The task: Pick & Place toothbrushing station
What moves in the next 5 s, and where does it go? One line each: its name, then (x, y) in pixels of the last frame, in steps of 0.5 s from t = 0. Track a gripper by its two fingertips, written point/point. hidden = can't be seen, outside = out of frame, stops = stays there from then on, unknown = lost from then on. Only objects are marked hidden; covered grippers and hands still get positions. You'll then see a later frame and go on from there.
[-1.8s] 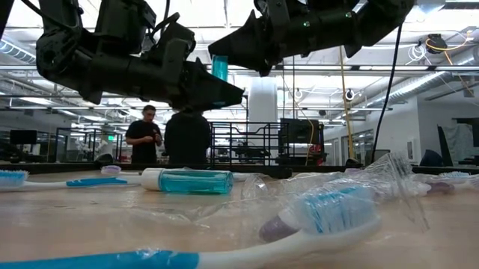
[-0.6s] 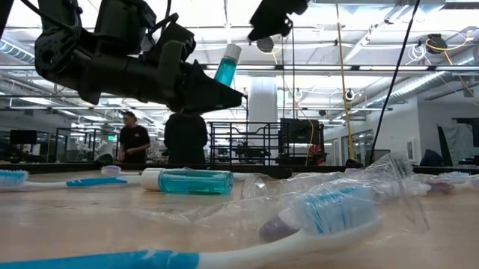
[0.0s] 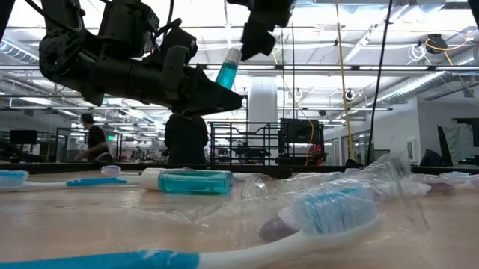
blue mouthwash bottle: (226, 77) (226, 78) (226, 78) (226, 78) (226, 78) (225, 77) (224, 77) (228, 83) (238, 96) (243, 83) (250, 89)
robot's left gripper: (242, 104)/(244, 101) (242, 105)/(244, 102) (242, 105)/(244, 102) (242, 105)/(244, 102) (242, 105)/(244, 102) (242, 104)/(244, 101) (243, 102)/(244, 98) (241, 114)/(244, 101) (228, 124)/(229, 111) (226, 123)/(225, 107) (222, 128)/(218, 113)
robot's right gripper: (248, 53)/(245, 67) (235, 54)/(233, 67) (235, 57)/(233, 71) (234, 61)/(233, 68) (234, 62)/(233, 67) (232, 60)/(230, 66) (231, 62)/(229, 67) (234, 68)/(233, 72) (247, 80)/(246, 83) (251, 67)/(250, 69) (259, 78)/(259, 81)

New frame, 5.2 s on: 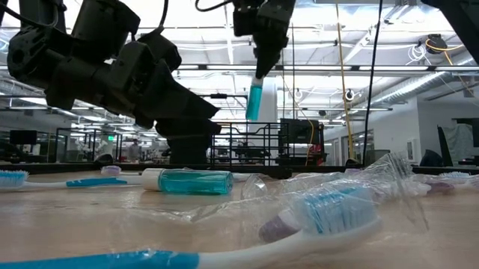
blue mouthwash bottle: (254, 96) (256, 109) (256, 120) (255, 129) (253, 140) (256, 143) (259, 143) (259, 143) (256, 145) (253, 146) (252, 146)
robot's right gripper: (259, 86)/(259, 88) (259, 92)/(259, 95) (259, 107)/(259, 110) (260, 112)/(260, 114) (257, 128)/(256, 130) (259, 128)/(259, 130) (261, 128)/(261, 130) (262, 128)/(261, 131) (261, 135)/(261, 137) (262, 139)/(261, 141) (261, 140)/(260, 142)

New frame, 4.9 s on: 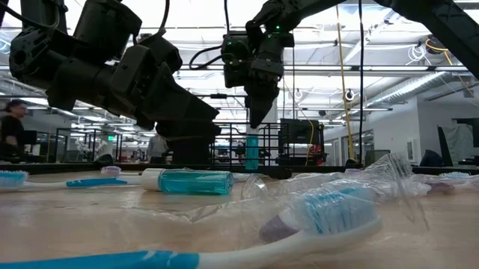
robot's left gripper: (222, 131)/(219, 116) (222, 131)/(219, 116) (222, 131)/(218, 116) (222, 131)/(218, 117) (222, 131)/(218, 116) (221, 133)/(218, 119) (201, 135)/(189, 123) (178, 131)/(160, 125) (173, 130)/(154, 124) (174, 128)/(157, 122) (172, 132)/(155, 124)
robot's right gripper: (261, 140)/(261, 142) (261, 140)/(261, 143) (263, 141)/(262, 145) (263, 140)/(262, 144) (260, 127)/(259, 131) (257, 104)/(256, 109) (275, 70)/(267, 82) (324, 122)/(300, 135) (330, 164)/(301, 170) (330, 191)/(298, 192) (328, 167)/(296, 168)

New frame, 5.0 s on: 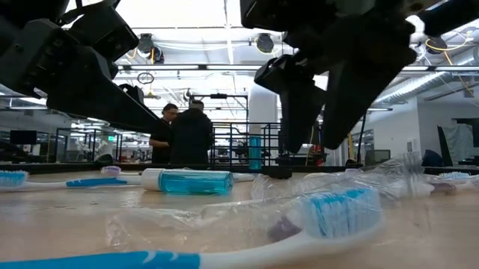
plastic-wrapped purple toothbrush: (317, 205) (316, 205) (305, 202) (282, 193) (274, 191) stops
robot's left gripper: (172, 132)/(155, 124) (172, 131)/(155, 123) (172, 131)/(155, 123) (172, 132)/(154, 125) (171, 133)/(154, 126) (198, 121)/(184, 123) (213, 138)/(199, 142) (246, 163)/(231, 173) (268, 161)/(256, 173) (268, 167)/(256, 178) (268, 176)/(259, 184)
robot's right gripper: (328, 167)/(296, 168) (343, 198)/(305, 196) (332, 205)/(308, 201) (298, 203)/(298, 203) (287, 166)/(281, 165) (323, 165)/(308, 162) outside/(289, 13) (349, 20)/(338, 29) (352, 32)/(339, 40) stops

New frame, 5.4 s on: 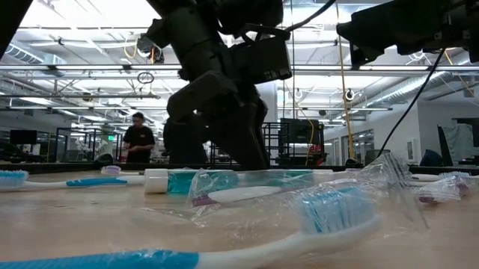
teal mouthwash bottle: (289, 179) (294, 176) (287, 174) (269, 154) (243, 96) (219, 65) (214, 68) (212, 74) stops
robot's left gripper: (267, 176)/(263, 180) (265, 177)/(264, 178) (266, 175)/(265, 176) (250, 151)/(250, 151) (225, 81)/(225, 81) (202, 68)/(202, 67) (201, 70)/(201, 70) (197, 76)/(197, 76) stops
robot's right gripper: (350, 29)/(338, 37) (350, 29)/(338, 37) (350, 29)/(338, 37) (350, 30)/(338, 38) (347, 31)/(335, 39) (297, 44)/(290, 50) (244, 54)/(238, 60) (238, 56)/(231, 61) (233, 62)/(227, 66) stops

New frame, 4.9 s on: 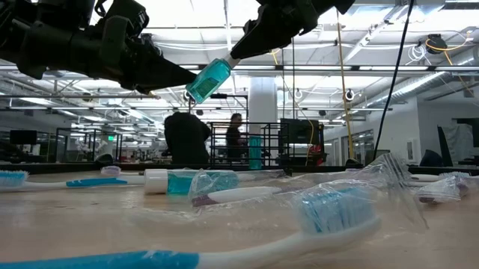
teal mouthwash bottle: (213, 77) (213, 78) (213, 78) (213, 78) (225, 76) (238, 80) (246, 103) (247, 110) (244, 121) (242, 132) (244, 143)
robot's left gripper: (197, 78)/(197, 77) (197, 78)/(197, 78) (197, 79)/(197, 78) (197, 79)/(197, 79) (188, 67)/(188, 66) (171, 74)/(170, 73) (170, 79)/(169, 78) (169, 80)/(168, 79) stops
robot's right gripper: (231, 62)/(227, 64) (231, 62)/(228, 63) (230, 62)/(227, 63) (231, 63)/(228, 64) (235, 75)/(233, 74) (252, 66)/(251, 66) (254, 91)/(252, 91) (252, 95)/(251, 96) (248, 110)/(247, 111) (249, 115)/(247, 116) (245, 122)/(243, 124)

